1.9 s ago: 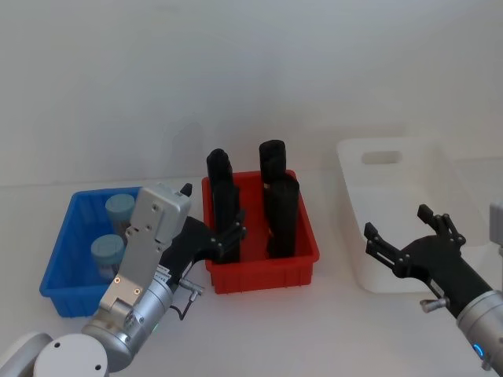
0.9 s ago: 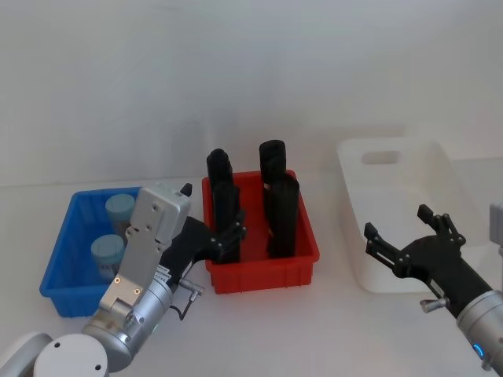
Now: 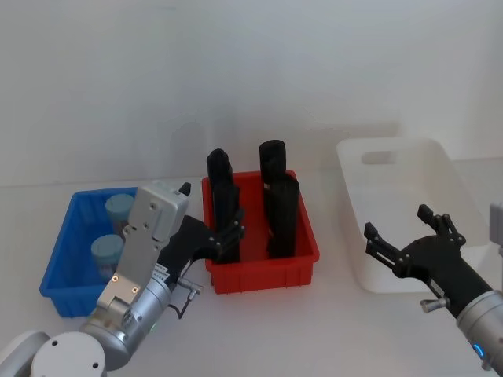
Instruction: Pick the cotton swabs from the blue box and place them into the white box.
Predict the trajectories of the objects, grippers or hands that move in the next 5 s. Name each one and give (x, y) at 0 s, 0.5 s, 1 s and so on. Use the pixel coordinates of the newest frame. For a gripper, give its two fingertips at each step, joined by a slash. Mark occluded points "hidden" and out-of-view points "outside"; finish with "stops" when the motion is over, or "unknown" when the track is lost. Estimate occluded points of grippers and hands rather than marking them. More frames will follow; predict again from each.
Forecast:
cotton swab jar with blue lid: (112, 259) hidden hidden (112, 259) (112, 259) (112, 259) (111, 259) (114, 247) (127, 217) (156, 196) (184, 188)
robot's left gripper: (187, 190)/(238, 214) (166, 189)/(215, 210) (137, 199)/(184, 213) (107, 216)/(153, 225) (89, 229)/(134, 236) (82, 237)/(127, 243) (88, 242)/(124, 245) (95, 228)/(125, 232) (109, 193)/(140, 201) (142, 167)/(171, 181) (172, 157)/(198, 174)

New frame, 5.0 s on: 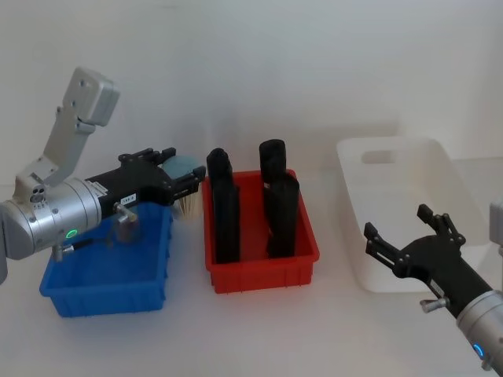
cotton swab jar with blue lid: (184, 188) (192, 188) (194, 187) (195, 187) (195, 187) (195, 187) (195, 187) (191, 188) (193, 188) (209, 184) (248, 173)
robot's left gripper: (172, 157)/(198, 174) (182, 155)/(208, 173) (185, 155)/(210, 173) (185, 154)/(211, 173) (185, 154)/(211, 173) (186, 154)/(211, 173) (186, 154)/(211, 173) (185, 154)/(213, 174) (179, 150)/(217, 178) stops
robot's right gripper: (368, 228)/(419, 209) (341, 234)/(390, 210) (286, 243)/(330, 209) (239, 240)/(278, 201) (207, 232)/(245, 193) (185, 219)/(222, 182) (173, 208)/(199, 183) (166, 208)/(189, 185) (169, 207)/(192, 185) (187, 200)/(211, 179) (225, 184)/(252, 166)

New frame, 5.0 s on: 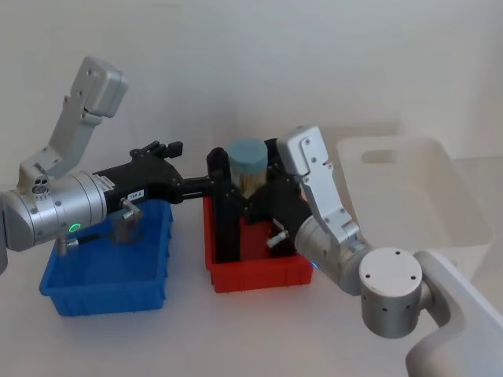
cotton swab jar with blue lid: (248, 173) (312, 171) (376, 169) (423, 171) (405, 188) (387, 205) (372, 218) stops
robot's left gripper: (179, 150)/(217, 178) (179, 150)/(217, 178) (179, 150)/(217, 178) (179, 150)/(217, 178) (179, 150)/(217, 178) (179, 150)/(217, 178) (179, 150)/(217, 178) (179, 150)/(217, 178) (179, 152)/(217, 179) (183, 163)/(224, 191) (187, 175)/(232, 202)
robot's right gripper: (225, 184)/(252, 166) (302, 162)/(333, 148) (383, 159)/(417, 151) (401, 179)/(431, 172) (384, 194)/(416, 185) (375, 193)/(418, 180) (385, 166)/(431, 154) (393, 151)/(441, 140) (395, 149)/(444, 138) (391, 170)/(441, 157) (382, 195)/(432, 180)

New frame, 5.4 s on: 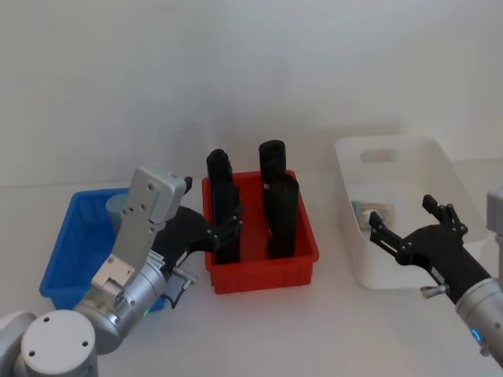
black garbage bag roll: (283, 217) (283, 217) (283, 217) (283, 217) (283, 217) (283, 217) (283, 217) (282, 215) (286, 199) (312, 171) (350, 140)
robot's right gripper: (373, 217)/(424, 200) (368, 228)/(419, 210) (368, 227)/(419, 209) (356, 226)/(405, 207) (323, 225)/(366, 204) (286, 220)/(325, 197) (267, 214)/(303, 190) (262, 206)/(286, 191) (268, 190)/(286, 178) (289, 149)/(310, 137) (332, 120)/(356, 109)

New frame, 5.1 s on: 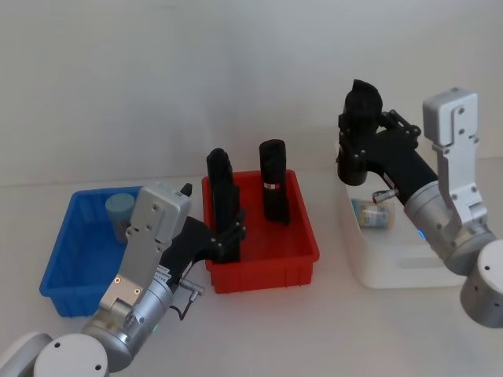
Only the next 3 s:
black garbage bag roll: (358, 134) (399, 146) (397, 206) (405, 215) (410, 220) stops
robot's right gripper: (341, 119)/(365, 108) (384, 129)/(409, 119) (386, 146)/(417, 135) (376, 155)/(427, 137) stops

